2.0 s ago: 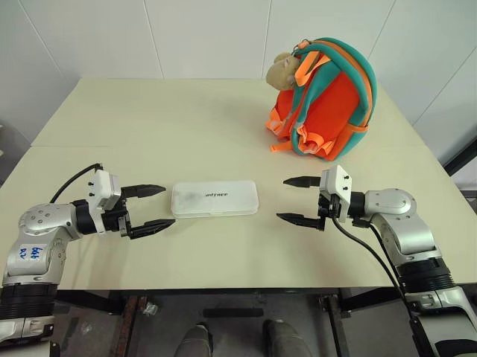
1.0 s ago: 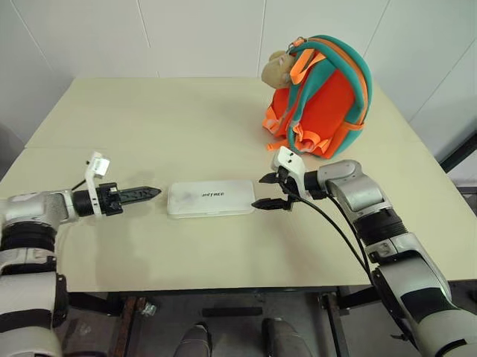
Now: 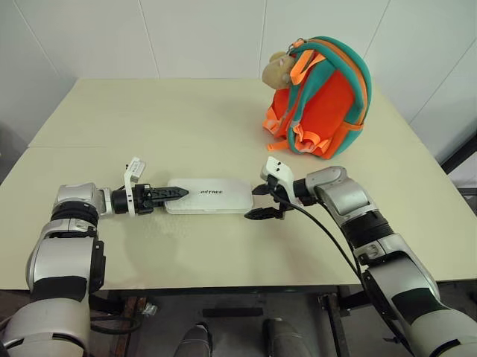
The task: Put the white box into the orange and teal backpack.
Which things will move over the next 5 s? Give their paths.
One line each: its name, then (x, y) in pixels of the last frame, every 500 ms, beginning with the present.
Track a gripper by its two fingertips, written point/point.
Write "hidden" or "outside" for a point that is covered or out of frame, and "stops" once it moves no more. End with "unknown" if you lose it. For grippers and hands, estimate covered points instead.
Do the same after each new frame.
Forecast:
white box: (209, 196) (210, 194) (213, 192) (207, 189) (195, 191) (192, 191) (189, 186) (185, 185) (187, 183) (188, 184) (192, 187)
orange and teal backpack: (321, 99) (320, 99) (318, 98) (318, 98) (319, 98) (312, 95) (303, 95) (300, 96) (307, 97) (313, 98) (313, 98)
beige plush keychain: (279, 71) (277, 71) (275, 71) (275, 71) (277, 70) (269, 69) (257, 72) (255, 73) (262, 72) (267, 72) (267, 72)
left gripper: (183, 198)/(189, 193) (189, 196)/(195, 192) (192, 196)/(198, 192) (188, 194)/(192, 190) (180, 198)/(183, 194) (177, 200)/(180, 196) (174, 196)/(177, 192) (171, 195)/(174, 191) (173, 193)/(176, 189) (174, 193)/(177, 189) (177, 196)/(180, 192)
right gripper: (251, 193)/(244, 216) (258, 199)/(252, 224) (268, 208)/(263, 234) (276, 194)/(268, 219) (293, 115)/(280, 129) (282, 100)/(274, 113) (266, 101)/(260, 108) (269, 106)/(260, 114) (286, 110)/(273, 118) (329, 100)/(303, 115) (376, 103)/(346, 118)

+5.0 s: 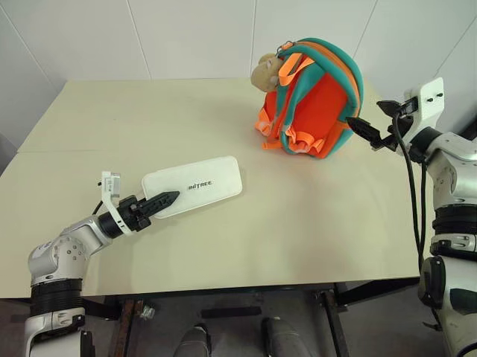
white box: (192, 187) (188, 187) (182, 187) (193, 183) (212, 182) (222, 181) (223, 182) (220, 182) (197, 182) (183, 180) (149, 190)
orange and teal backpack: (313, 98) (312, 97) (299, 95) (313, 101) (359, 133) (376, 152) (379, 158) (379, 158) (382, 154) (367, 152) (267, 171)
beige plush keychain: (267, 72) (265, 72) (255, 70) (267, 75) (305, 100) (317, 116) (322, 123) (323, 122) (330, 115) (319, 108) (206, 165)
left gripper: (177, 196)/(180, 192) (174, 196)/(177, 192) (168, 197)/(171, 193) (179, 194)/(182, 189) (195, 191)/(199, 186) (203, 190)/(208, 185) (204, 190)/(209, 185) (202, 191)/(206, 186) (181, 191)/(185, 186) (169, 190)/(172, 184) (136, 199)/(136, 195)
right gripper: (376, 103)/(346, 118) (357, 116)/(333, 130) (332, 121)/(323, 129) (347, 130)/(340, 135) (404, 169)/(389, 176) (427, 192)/(403, 200) (430, 204)/(395, 220) (393, 185)/(362, 202) (342, 152)/(312, 161) (317, 144)/(293, 146) (252, 194)/(238, 205)

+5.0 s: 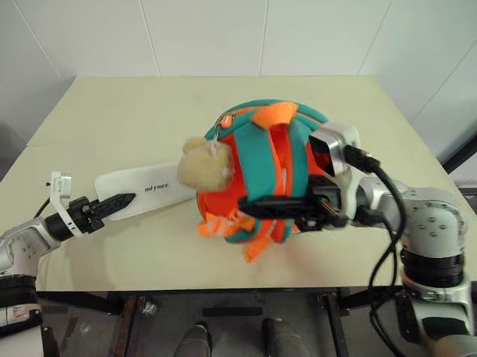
white box: (149, 190) (147, 173) (136, 150) (170, 170) (200, 174) hidden hidden hidden hidden hidden hidden
orange and teal backpack: (267, 171) (274, 178) (278, 181) (279, 182) (276, 179) (279, 181) (273, 181) (274, 180) (273, 181) (269, 185) (274, 186)
beige plush keychain: (206, 165) (227, 178) (236, 187) (240, 196) (226, 185) (227, 186) (192, 183) (199, 164) (200, 155) (160, 187) (182, 187)
left gripper: (136, 199)/(136, 195) (135, 185)/(136, 180) (122, 169)/(120, 164) (149, 174)/(150, 180) (190, 163)/(192, 180) (241, 165)/(241, 183) (203, 157)/(205, 200) (210, 150)/(214, 196) (206, 154)/(209, 184) (161, 191)/(162, 212) (190, 217)/(193, 232)
right gripper: (252, 194)/(238, 205) (271, 214)/(265, 222) (269, 216)/(264, 222) (267, 217)/(262, 223) (263, 215)/(258, 221) (259, 214)/(254, 219) (258, 213)/(253, 219) (257, 212)/(253, 217) (256, 213)/(252, 219) (256, 217)/(251, 222) (258, 218)/(253, 223)

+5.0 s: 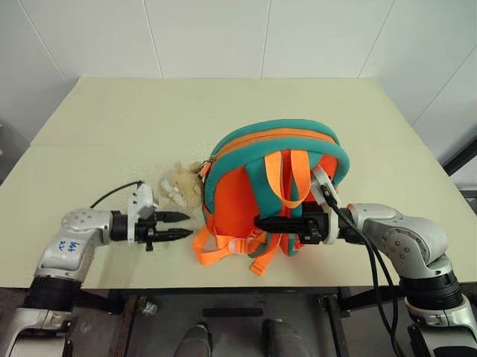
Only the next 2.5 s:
beige plush keychain: (182, 187) (183, 190) (186, 183) (186, 195) (186, 212) (185, 225)
left gripper: (190, 217)/(193, 232) (165, 176)/(174, 208) (193, 165)/(202, 205) (196, 181)/(202, 213) (196, 202)/(200, 225) (195, 216)/(198, 237)
right gripper: (258, 218)/(253, 223) (259, 219)/(254, 225) (259, 219)/(254, 225) (259, 217)/(254, 222) (259, 214)/(253, 219) (271, 210)/(262, 216)

